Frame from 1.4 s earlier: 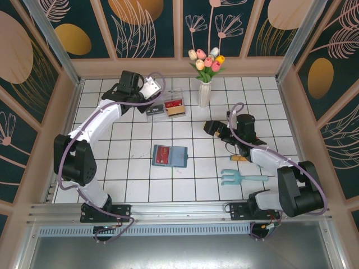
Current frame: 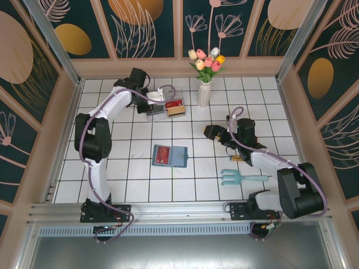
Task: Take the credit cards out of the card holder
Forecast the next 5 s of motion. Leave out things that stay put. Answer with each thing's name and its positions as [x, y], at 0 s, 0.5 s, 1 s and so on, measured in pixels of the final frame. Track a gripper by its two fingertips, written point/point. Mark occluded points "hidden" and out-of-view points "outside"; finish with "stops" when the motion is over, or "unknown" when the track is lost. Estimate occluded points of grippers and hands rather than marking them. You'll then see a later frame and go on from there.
robot's left gripper: [152, 106]/[152, 106] [152, 107]/[152, 107] [152, 106]/[152, 107] [152, 104]/[154, 108] [149, 86]/[154, 92] [140, 111]/[148, 112] [141, 134]/[150, 128] [139, 146]/[151, 140] [144, 148]/[152, 143] [151, 151]/[155, 149] [155, 155]/[157, 154]
robot's right gripper: [203, 136]/[215, 134] [203, 136]/[216, 133] [202, 137]/[215, 134] [202, 137]/[215, 134] [201, 138]/[214, 135] [192, 143]/[207, 135] [171, 156]/[186, 150] [162, 158]/[175, 156] [168, 155]/[173, 155] stops

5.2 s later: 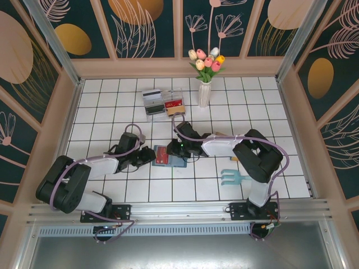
red credit card: [162, 155] [162, 155] [162, 155] [162, 155] [163, 155] [164, 156] [164, 156] [165, 156] [169, 157] [171, 154] [171, 148]
robot's left gripper: [155, 156]/[156, 155] [154, 158]/[155, 157] [154, 158]/[155, 157] [154, 158]/[155, 157] [152, 157]/[153, 156] [156, 153]/[156, 153] [158, 155]/[158, 155] [158, 155]/[158, 155] [157, 155]/[159, 154] [157, 153]/[162, 151] [162, 149]/[168, 145]
robot's right gripper: [169, 155]/[172, 155] [168, 155]/[171, 155] [168, 156]/[171, 155] [168, 155]/[169, 155] [169, 155]/[170, 155] [170, 155]/[171, 155] [169, 156]/[171, 156] [170, 156]/[170, 156] [174, 156]/[174, 156] [178, 155]/[178, 155] [182, 150]/[182, 150]

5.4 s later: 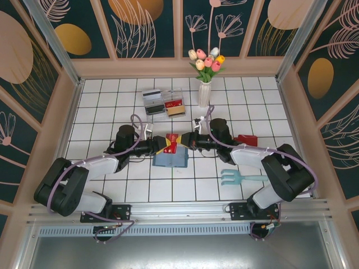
red credit card: [171, 143] [168, 137] [165, 131] [162, 126] [164, 128] [169, 123] [179, 106] [180, 98] [174, 98] [173, 101] hidden
robot's left gripper: [168, 145]/[171, 142] [169, 139]/[169, 139] [164, 128]/[164, 128] [162, 126]/[162, 126] [164, 127]/[164, 127] [157, 133]/[162, 127] [136, 137]/[150, 128] [135, 137]/[150, 130] [137, 140]/[152, 132] stops
robot's right gripper: [177, 143]/[178, 143] [176, 142]/[178, 142] [171, 135]/[173, 135] [171, 133]/[174, 132] [168, 131]/[169, 130] [173, 127]/[173, 127] [185, 106]/[185, 105] [185, 102]/[185, 102] [178, 104]/[178, 104] [178, 104]/[178, 104] [175, 107]/[175, 107]

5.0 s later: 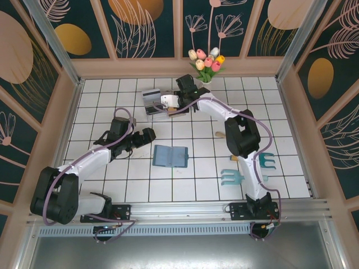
robot's left gripper: [139, 141]/[153, 134] [140, 142]/[155, 135] [141, 142]/[155, 135] [142, 142]/[156, 135] [142, 142]/[156, 135] [141, 141]/[154, 135] [147, 147]/[153, 144] [154, 153]/[159, 151] [156, 157]/[161, 154] [162, 155]/[162, 155] [164, 156]/[165, 155]
robot's right gripper: [175, 107]/[175, 107] [175, 108]/[175, 107] [173, 107]/[173, 105] [173, 104]/[172, 101] [172, 101]/[171, 98] [180, 105]/[183, 100] [187, 144]/[192, 142] [178, 156]/[183, 155] stops

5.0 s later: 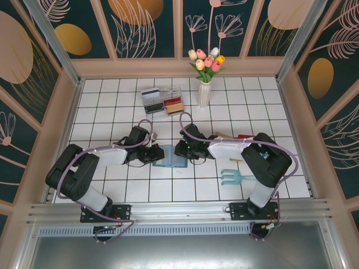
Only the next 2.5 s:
blue card holder: [171, 156] [178, 155] stops
robot's left gripper: [164, 156]/[165, 155] [147, 134]/[163, 130] [100, 119]/[121, 112] [87, 133]/[107, 124] [90, 127]/[111, 121] [98, 124]/[117, 121]
robot's right gripper: [177, 156]/[182, 155] [188, 124]/[202, 120] [234, 116]/[257, 115] [252, 137]/[273, 140] [246, 132]/[267, 131] [241, 127]/[261, 125]

